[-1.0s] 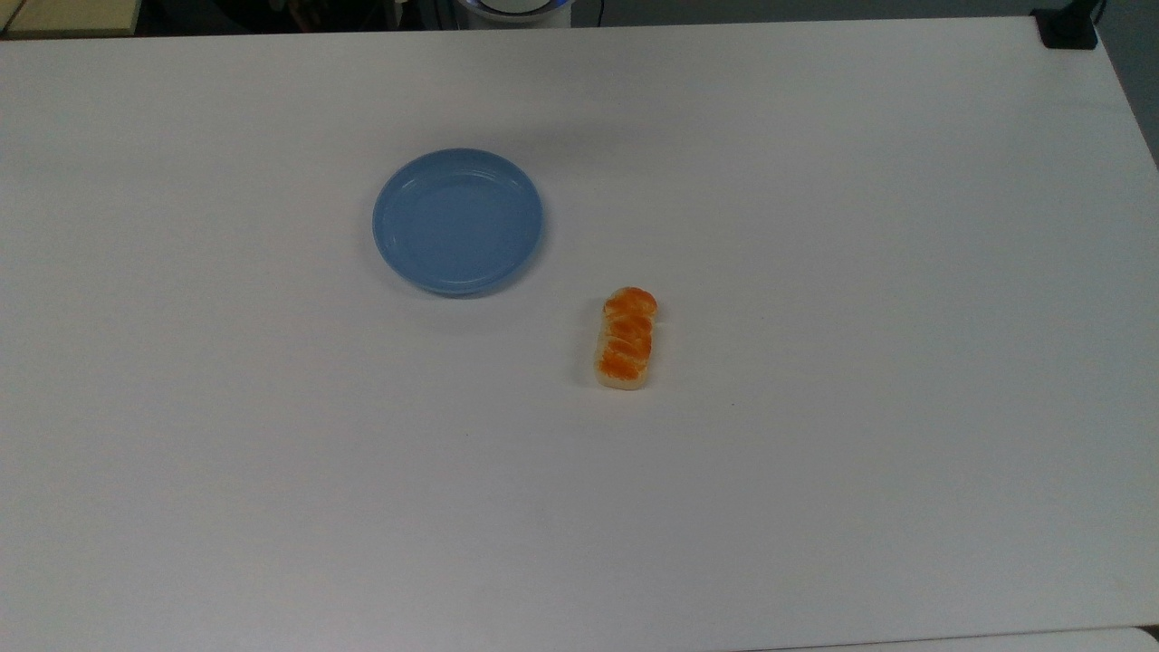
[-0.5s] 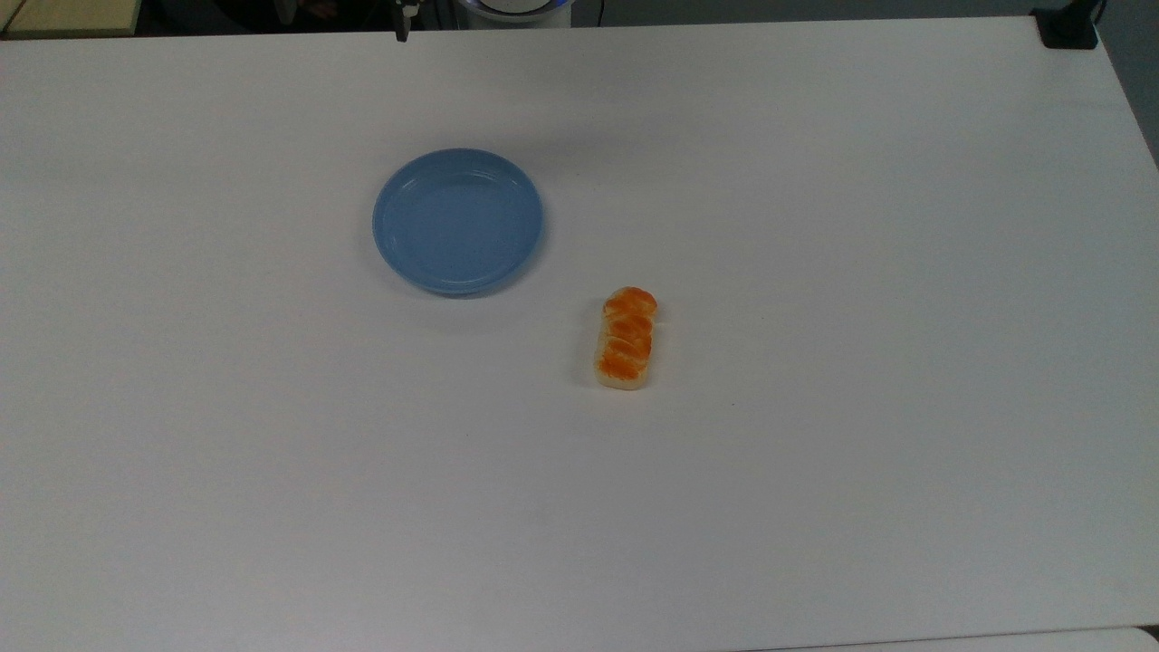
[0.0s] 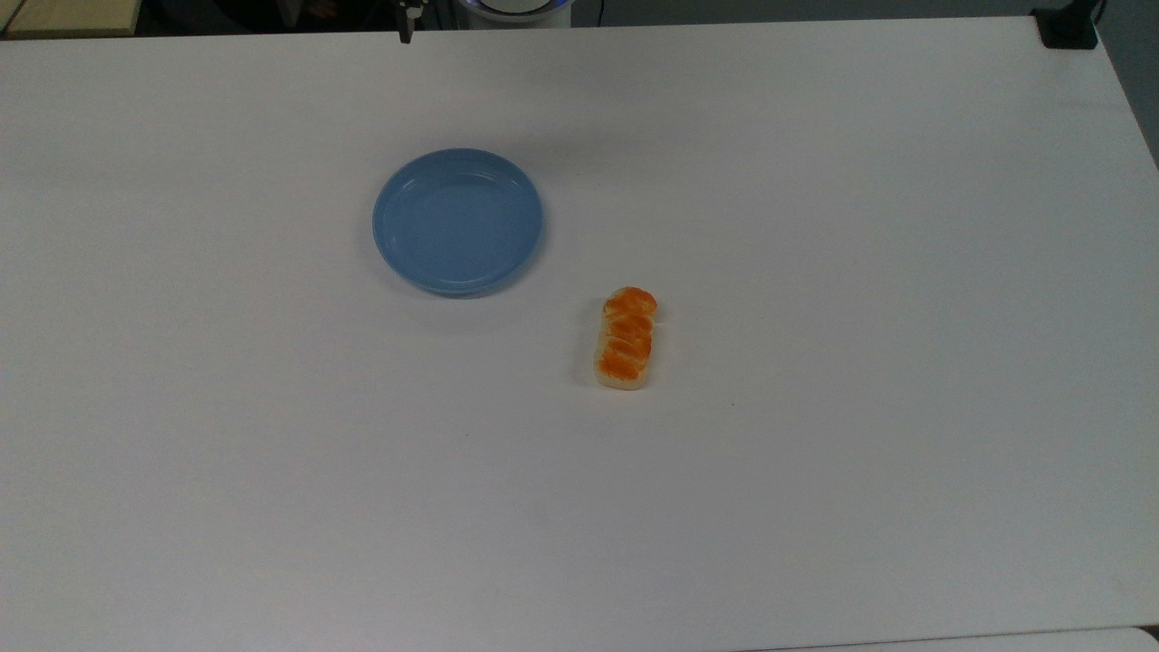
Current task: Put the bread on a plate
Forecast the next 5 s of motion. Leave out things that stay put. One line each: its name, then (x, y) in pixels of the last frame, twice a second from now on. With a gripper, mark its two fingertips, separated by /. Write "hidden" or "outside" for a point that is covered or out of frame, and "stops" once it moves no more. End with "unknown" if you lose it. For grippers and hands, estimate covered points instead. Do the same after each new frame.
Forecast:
golden bread loaf: (627, 339) (627, 339) (627, 339) (627, 339) (627, 339) (627, 339) (627, 339) (627, 339) (627, 343) (612, 290) (524, 125)
gripper: (290, 29)/(396, 45) (359, 107)/(459, 118) (440, 170)/(534, 179) (535, 232)/(622, 239) (576, 276)/(658, 285) (590, 307)/(669, 318) (586, 316)/(663, 328) (596, 324)/(661, 334) (607, 334)/(650, 342) (592, 299)/(639, 308) (506, 136)/(561, 148)

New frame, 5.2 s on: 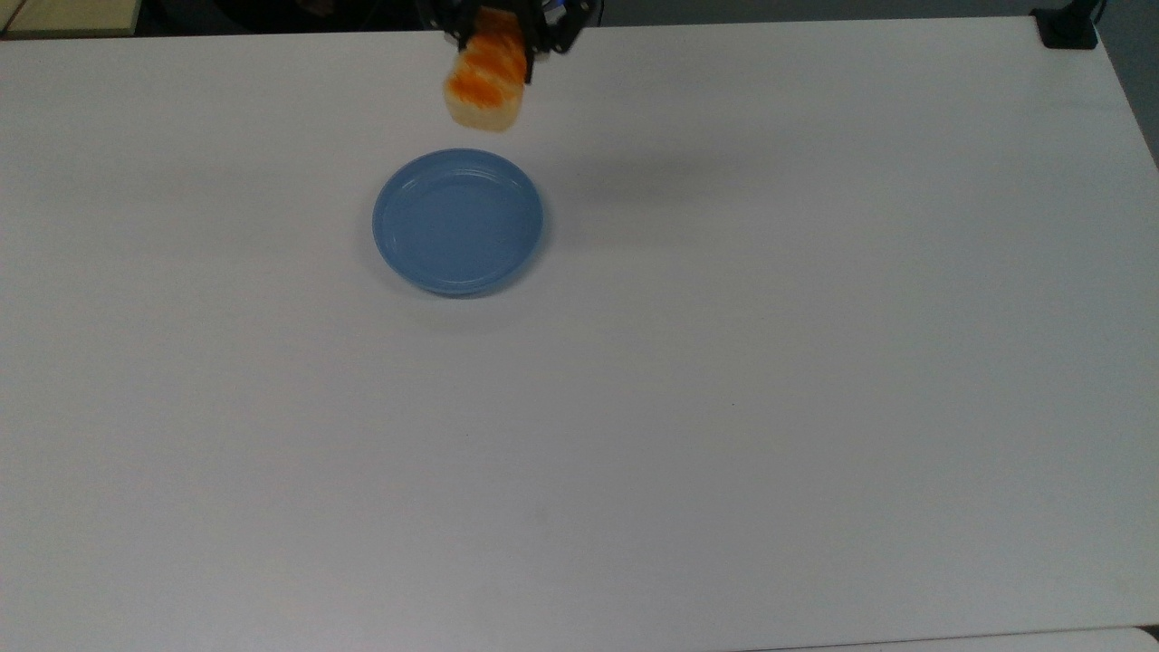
golden bread loaf: (491, 65) (429, 12) (451, 83) (467, 159) (465, 209) (460, 228) stops
gripper: (456, 68)/(514, 79) (398, 17)/(457, 27) (431, 93)/(484, 100) (454, 154)/(500, 159) (449, 203)/(490, 211) (444, 212)/(490, 222) (418, 187)/(492, 208) (352, 68)/(447, 96) (303, 21)/(409, 47) (306, 17)/(413, 42) (303, 13)/(412, 38)

